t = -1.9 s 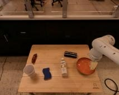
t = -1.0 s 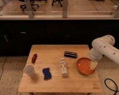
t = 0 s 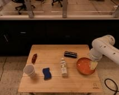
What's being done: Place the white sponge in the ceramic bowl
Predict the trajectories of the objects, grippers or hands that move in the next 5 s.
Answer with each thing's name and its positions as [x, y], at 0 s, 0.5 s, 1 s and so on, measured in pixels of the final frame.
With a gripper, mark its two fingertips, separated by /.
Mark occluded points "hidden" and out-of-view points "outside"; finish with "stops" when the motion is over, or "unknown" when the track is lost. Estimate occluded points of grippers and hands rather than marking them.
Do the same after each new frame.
robot's right gripper: [92, 68]/[89, 55] [92, 68]/[89, 55] [92, 68]/[89, 55] [92, 68]/[89, 55] [92, 68]/[89, 55] [92, 68]/[89, 55] [92, 68]/[89, 55] [92, 68]/[89, 55] [89, 68]/[85, 55] [83, 68]/[78, 55] [75, 67]/[70, 55]

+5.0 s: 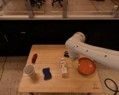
robot's right gripper: [75, 67]/[70, 55] [70, 68]/[64, 56] [67, 68]/[59, 56] [64, 67]/[56, 57] [61, 68]/[53, 57] [59, 68]/[50, 59] [57, 69]/[48, 60] [54, 69]/[44, 61] [53, 70]/[42, 62] [52, 70]/[41, 64] [52, 72]/[41, 66]

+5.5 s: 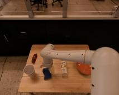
blue and white sponge: [47, 74] [47, 74] [47, 74] [47, 74] [47, 74] [47, 74] [48, 74] [48, 74] [50, 73] [52, 72] [52, 70]
robot's right gripper: [52, 73]/[41, 67] [53, 74]/[42, 68] [53, 75]/[42, 70] [53, 75]/[42, 70] [54, 76]/[43, 71] [54, 75]/[43, 70] [55, 75]/[44, 70] [55, 75]/[45, 70] [54, 74]/[46, 70] [54, 71]/[50, 69] [55, 67]/[54, 67]

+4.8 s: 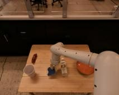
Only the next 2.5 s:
blue and white sponge: [52, 71] [53, 68] [57, 66] [62, 64] [66, 62] [70, 62]
white plastic bottle: [64, 68] [64, 68] [65, 68] [68, 68] [72, 68] [74, 67]
robot's right gripper: [53, 69]/[52, 69] [56, 65]/[56, 65] [59, 63]/[59, 62] [65, 61]/[65, 61] [70, 60]/[70, 60] [73, 60]/[73, 60]

